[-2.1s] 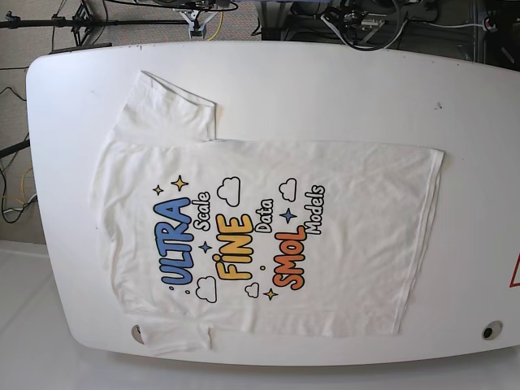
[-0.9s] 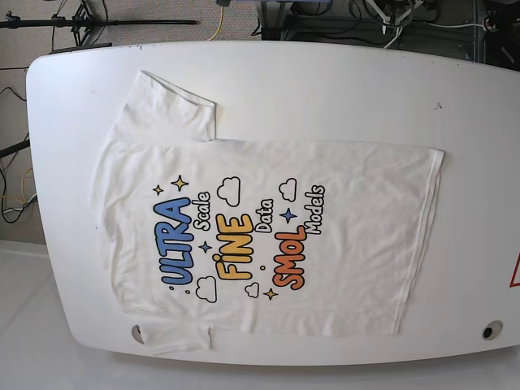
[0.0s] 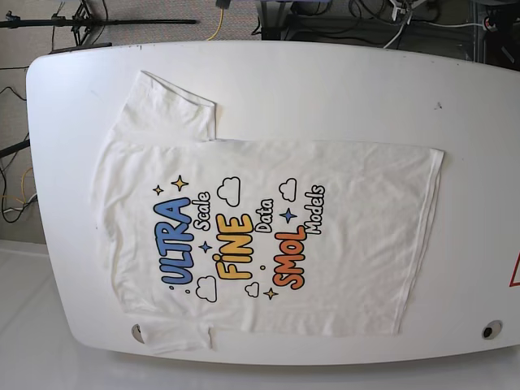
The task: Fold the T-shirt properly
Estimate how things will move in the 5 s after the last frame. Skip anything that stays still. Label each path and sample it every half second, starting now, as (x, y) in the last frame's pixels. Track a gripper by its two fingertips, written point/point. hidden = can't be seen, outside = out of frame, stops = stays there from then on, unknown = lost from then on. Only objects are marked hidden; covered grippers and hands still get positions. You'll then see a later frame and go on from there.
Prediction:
robot's left gripper: (394, 9)/(394, 9) (410, 14)/(410, 14) (424, 32)/(424, 32) (441, 53)/(441, 53) (434, 59)/(434, 59) (422, 70)/(422, 70) (439, 93)/(411, 84) (437, 109)/(421, 105) (455, 122)/(431, 115) stops
robot's right gripper: outside outside (122, 7)/(122, 7) (113, 34)/(113, 34) (106, 73)/(106, 73) (87, 92)/(87, 92) (95, 108)/(76, 103) (117, 135)/(97, 134) (134, 114)/(108, 115) (127, 112)/(104, 112) (112, 125)/(90, 122)

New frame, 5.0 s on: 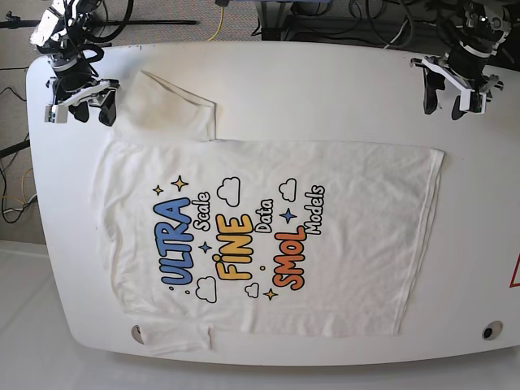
robot's left gripper: (454, 118)/(431, 113) (454, 120)/(431, 115) (454, 122)/(431, 118) (455, 125)/(431, 120) (456, 134)/(434, 132) (458, 124)/(442, 128) (450, 126)/(435, 131) (434, 135)/(420, 139) (431, 139)/(417, 144) (429, 152)/(418, 157) (429, 157)/(417, 163)
robot's right gripper: (112, 125)/(90, 122) (121, 120)/(101, 116) (149, 124)/(129, 122) (165, 126)/(147, 125) (155, 119)/(155, 119) stops

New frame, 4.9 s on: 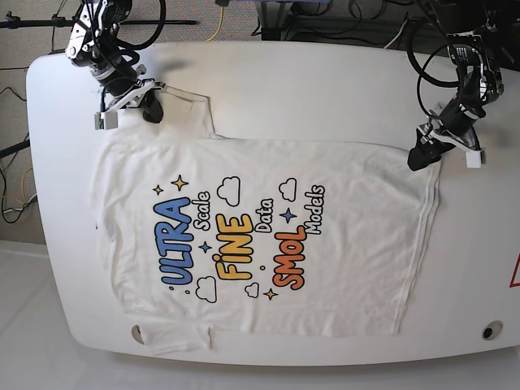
white printed T-shirt: (255, 227) (255, 227) (255, 227) (255, 227) (255, 226) (256, 221) (252, 208) (250, 203) stops
robot's left gripper: (428, 157)/(417, 163) (429, 161)/(418, 166) (424, 161)/(424, 161) (426, 160)/(425, 160) (426, 157)/(425, 157) (433, 141)/(431, 141) (444, 115)/(444, 115) (444, 106)/(443, 106) (443, 97)/(442, 97) (449, 102)/(442, 103) (462, 102)/(448, 104)
robot's right gripper: (157, 119)/(157, 119) (157, 119)/(157, 118) (158, 119)/(157, 119) (158, 119)/(158, 119) (158, 119)/(158, 119) (158, 114)/(158, 114) (156, 97)/(155, 97) (157, 86)/(156, 86) stops

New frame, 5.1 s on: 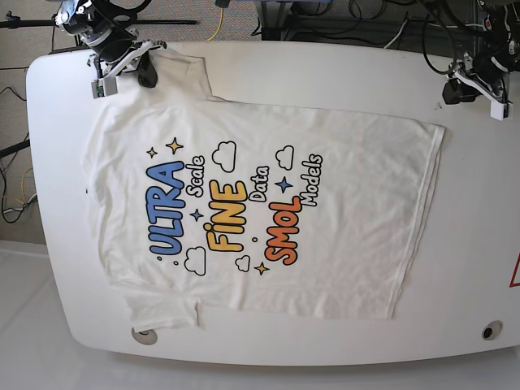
robot's left gripper: (464, 103)/(451, 105) (458, 116)/(442, 117) (454, 120)/(439, 121) (448, 116)/(433, 117) (448, 114)/(433, 115) (448, 118)/(433, 119) (445, 119)/(432, 120) (445, 124)/(432, 126) (440, 124)/(436, 124) (441, 125)/(429, 126) (436, 127)/(432, 128)

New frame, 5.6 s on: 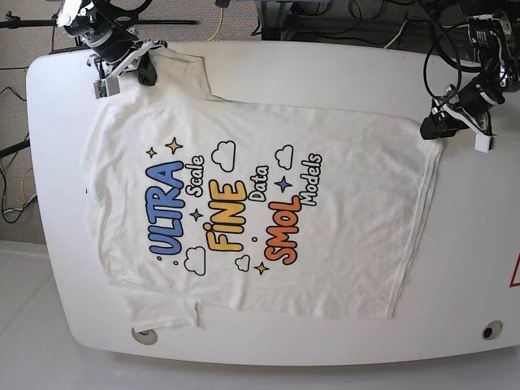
white printed T-shirt: (249, 199) (249, 199) (249, 199) (251, 195) (252, 190) (250, 178) (248, 166) (248, 166) (249, 167) (249, 168) (250, 172)
robot's left gripper: (443, 134)/(429, 136) (439, 135)/(425, 137) (434, 135)/(428, 136) (431, 131)/(431, 131) (433, 117)/(433, 117) (434, 104)/(434, 104) (431, 90)/(430, 89) (437, 102)/(435, 102) (443, 104)/(443, 104) (446, 95)/(446, 95) (452, 135)/(451, 135)
robot's right gripper: (153, 84)/(153, 84) (153, 84)/(153, 84) (154, 83)/(153, 83) (154, 83)/(153, 83) (154, 77)/(154, 77) (153, 68)/(153, 69) (128, 61)/(128, 61) (132, 64)/(131, 64) (131, 77)/(130, 77) (131, 77)/(130, 77) (127, 108)/(127, 108)

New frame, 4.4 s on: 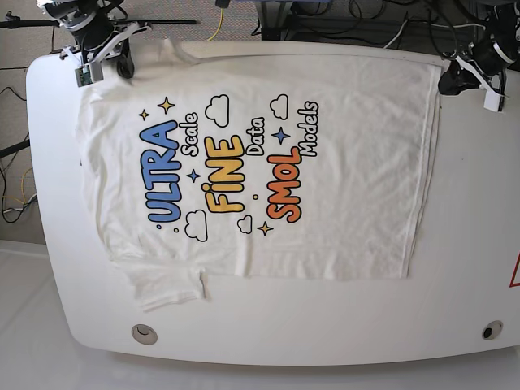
robot's left gripper: (445, 95)/(445, 94) (449, 133)/(449, 133) (449, 138)/(449, 138) (446, 146)/(445, 145) (491, 139)/(485, 138) (492, 113)/(470, 111) (448, 85)/(429, 84) (427, 90)/(409, 89) (415, 90)/(406, 89) (419, 85)/(418, 84) (438, 100)/(437, 100)
robot's right gripper: (131, 76)/(130, 76) (128, 109)/(127, 109) (126, 113)/(126, 114) (124, 121)/(124, 121) (120, 121)/(120, 121) stops

